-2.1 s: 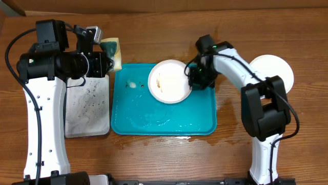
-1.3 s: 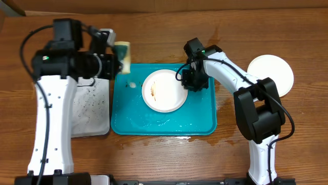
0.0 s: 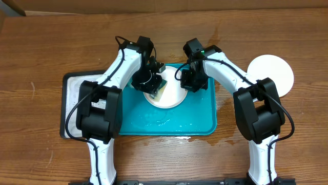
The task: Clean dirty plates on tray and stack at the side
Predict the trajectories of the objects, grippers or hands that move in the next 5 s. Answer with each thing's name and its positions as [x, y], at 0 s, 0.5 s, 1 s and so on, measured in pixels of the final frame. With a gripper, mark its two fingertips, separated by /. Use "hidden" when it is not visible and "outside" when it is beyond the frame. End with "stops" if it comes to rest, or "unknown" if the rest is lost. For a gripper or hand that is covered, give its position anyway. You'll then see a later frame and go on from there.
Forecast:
yellow and green sponge: [158, 90] [157, 85] [158, 80] [161, 71] [169, 55] [173, 45] [169, 74] [166, 80] [161, 77] [152, 73] [155, 65]
robot's left gripper: [156, 94]/[156, 94] [154, 89]/[154, 89] [154, 85]/[154, 85] [157, 77]/[157, 77] [167, 59]/[167, 59] [172, 46]/[172, 46] [167, 84]/[167, 84] [167, 87]/[167, 87] [157, 81]/[157, 81] [147, 77]/[147, 77] [156, 64]/[156, 64]

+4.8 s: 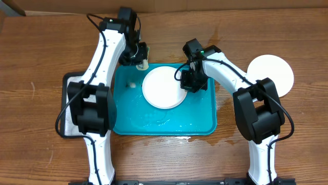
pale pink plate: [165, 87] [165, 87] [165, 87] [163, 86] [163, 88] [165, 88] [167, 85] [155, 86] [120, 97] [94, 73] [90, 67]
yellow and green sponge: [143, 59] [173, 73] [169, 71] [153, 71] [133, 66] [107, 75] [95, 79] [86, 71] [68, 50] stops
robot's left gripper: [142, 63]/[142, 63] [171, 78]/[171, 78] [167, 78]/[167, 78] [147, 78]/[147, 78] [131, 69]/[131, 69] [99, 77]/[100, 76] [89, 89]/[89, 89] [95, 75]/[95, 75] [75, 59]/[75, 59] stops
robot's right gripper: [187, 91]/[187, 91] [187, 90]/[187, 90] [187, 90]/[187, 90] [185, 90]/[185, 90] [186, 91]/[186, 91] [185, 92]/[191, 93] [187, 91]/[187, 91] [183, 76]/[183, 76] [143, 87]/[143, 87] [120, 64]/[120, 63] [112, 57]/[112, 57]

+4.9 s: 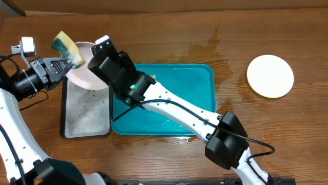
pale pink plate: [90, 66] [87, 73] [90, 75] [87, 72] [85, 68] [84, 75] [83, 90] [86, 100] [88, 94] [86, 74] [85, 55]
yellow and green sponge: [68, 49] [68, 50] [68, 52] [66, 54] [64, 56] [65, 57] [68, 57] [63, 52] [55, 50] [52, 55] [49, 60]
robot's left gripper: [75, 59]/[75, 59] [75, 60]/[75, 60] [75, 62]/[75, 62] [75, 64]/[75, 64] [74, 66]/[74, 66] [71, 69]/[71, 69] [75, 66]/[75, 65] [71, 60]/[71, 60] [61, 60]/[61, 60] [56, 66]/[56, 66] [54, 69]/[54, 69]
robot's right gripper: [114, 57]/[114, 57] [109, 63]/[110, 63] [113, 63]/[113, 63] [108, 61]/[108, 61] [102, 61]/[102, 61] [101, 57]/[101, 57] [97, 83]/[97, 82] [104, 83]/[104, 83] [108, 76]/[108, 76] [108, 62]/[108, 62] [99, 46]/[99, 46]

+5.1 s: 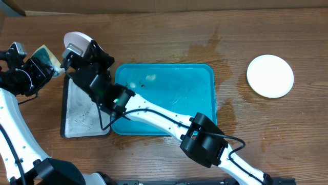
pale pink plate: [85, 51] [95, 58] [105, 65] [108, 68] [140, 80] [153, 94] [155, 107] stops
yellow and green sponge: [48, 61] [49, 62] [49, 62] [51, 63] [59, 62] [65, 61] [68, 61] [68, 61] [68, 61] [73, 67] [92, 88]
robot's left gripper: [54, 69]/[54, 69] [55, 69]/[55, 69] [55, 70]/[55, 70] [57, 71]/[57, 71] [64, 69]/[65, 69] [73, 69]/[73, 68] [73, 69]/[74, 69] [73, 69]/[73, 69] [73, 69]/[73, 69] [72, 70]/[75, 68] [68, 71]/[78, 67]
robot's right gripper: [97, 43]/[97, 43] [101, 45]/[101, 45] [118, 53]/[118, 53] [130, 51]/[130, 51] [168, 70]/[168, 70] [172, 80]/[172, 80] [167, 93]/[178, 89] [173, 75]/[184, 73] [184, 49]/[193, 54] [189, 34]/[191, 46] [214, 28]/[237, 37]

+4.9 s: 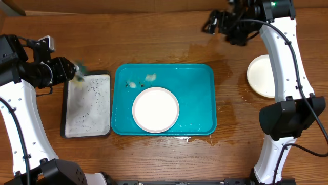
pale pink plate: [156, 109] [156, 109] [156, 109] [156, 109] [156, 109] [156, 109] [156, 109] [156, 109] [156, 109] [156, 109] [156, 94]
yellow and green sponge: [78, 73] [94, 91] [96, 92] stops
robot's left gripper: [68, 71]/[77, 68] [73, 76]/[81, 73] [77, 77]/[95, 72] [74, 78]/[97, 72] stops
robot's right gripper: [206, 30]/[228, 38] [222, 33]/[248, 41] [226, 35]/[251, 43] [227, 35]/[253, 42] [227, 35]/[253, 43] [229, 31]/[256, 40] [230, 30]/[257, 39] [205, 61]/[222, 63] [173, 100]/[188, 96] [172, 102]/[180, 100] [178, 84]/[178, 84]

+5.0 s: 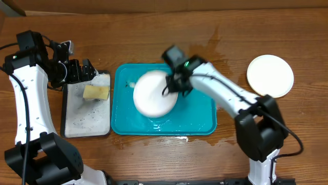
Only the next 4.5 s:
pale pink plate: [156, 94] [245, 52] [267, 60] [271, 77] stops
robot's right gripper: [178, 84]/[178, 84] [274, 53]/[274, 53] [300, 80]/[300, 80] [277, 76]/[289, 87] [213, 71]/[234, 77] [202, 71]/[223, 74] [232, 42]/[262, 42] [289, 66]/outside [256, 96]/[286, 97] [246, 101]/[273, 101]

